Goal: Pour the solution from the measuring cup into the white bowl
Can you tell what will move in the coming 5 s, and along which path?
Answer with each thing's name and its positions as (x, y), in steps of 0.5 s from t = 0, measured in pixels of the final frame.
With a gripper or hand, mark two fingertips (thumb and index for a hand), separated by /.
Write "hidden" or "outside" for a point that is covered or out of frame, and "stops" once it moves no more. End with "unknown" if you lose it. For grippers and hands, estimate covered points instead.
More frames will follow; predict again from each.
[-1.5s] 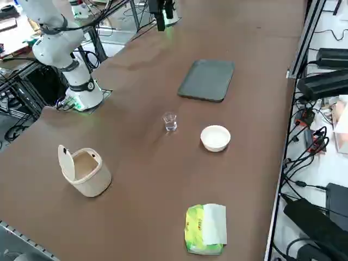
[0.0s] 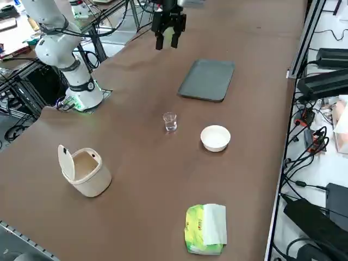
gripper: (158, 50)/(174, 48) (154, 67)/(173, 69) (159, 80)/(178, 85) (170, 87)/(187, 94) (175, 95)/(190, 103) (173, 101)/(188, 110) (173, 108)/(187, 116) (172, 112)/(186, 120) (171, 114)/(184, 122) (168, 116)/(182, 124) (165, 117)/(178, 125)

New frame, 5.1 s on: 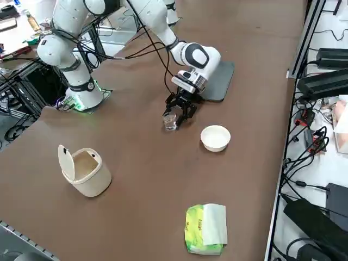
small clear measuring cup: (170, 122) (170, 122) (169, 122) (170, 121) (170, 120) (174, 117) (186, 109) (199, 101) (206, 104) (211, 109) (215, 113)
gripper: (165, 117)/(177, 126) (164, 117)/(176, 126) (163, 119)/(175, 127) (161, 118)/(173, 127) (162, 120)/(172, 127) (167, 114)/(179, 121) (179, 97)/(193, 103) (191, 99)/(207, 102) (196, 105)/(213, 107) (201, 110)/(218, 112) (206, 117)/(223, 119)

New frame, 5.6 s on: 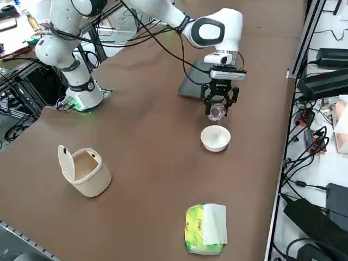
small clear measuring cup: (217, 112) (216, 113) (215, 113) (215, 114) (214, 114) (213, 115) (214, 115) (216, 116) (217, 115) (218, 113) (207, 110)
gripper: (208, 115)/(224, 116) (206, 116)/(222, 117) (206, 116)/(221, 116) (204, 116)/(220, 116) (201, 116)/(217, 115) (202, 116)/(219, 114) (203, 117)/(220, 114) (206, 119)/(223, 117) (210, 115)/(227, 114) (210, 115)/(227, 114) (200, 122)/(217, 121)

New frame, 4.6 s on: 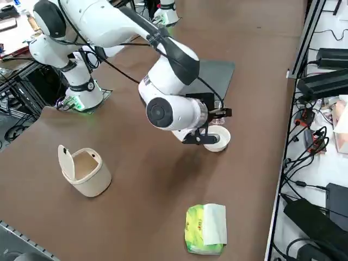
small clear measuring cup: (218, 113) (204, 110) (189, 106) (176, 108) (164, 116) (155, 124) (155, 128) (156, 125) (158, 123) stops
human hand: outside outside (104, 5)/(108, 9) (84, 17)/(87, 22) (42, 43)/(47, 50) (14, 62)/(20, 69) (23, 64)/(30, 65) outside outside (43, 78)/(45, 85) outside
gripper: (210, 115)/(227, 114) (196, 124)/(213, 123) (183, 108)/(200, 111) (164, 102)/(178, 110) (152, 109)/(164, 117) (148, 123)/(159, 130) (148, 127)/(159, 133) (150, 124)/(160, 131) (151, 121)/(162, 128) (152, 117)/(165, 126) (158, 106)/(172, 116)

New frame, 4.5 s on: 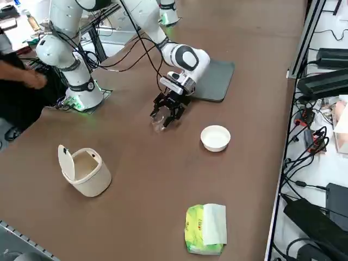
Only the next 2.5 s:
gripper: (152, 117)/(165, 126) (158, 106)/(172, 116) (170, 70)/(188, 79) (171, 43)/(191, 46) (168, 45)/(184, 37) (163, 36)/(174, 25)

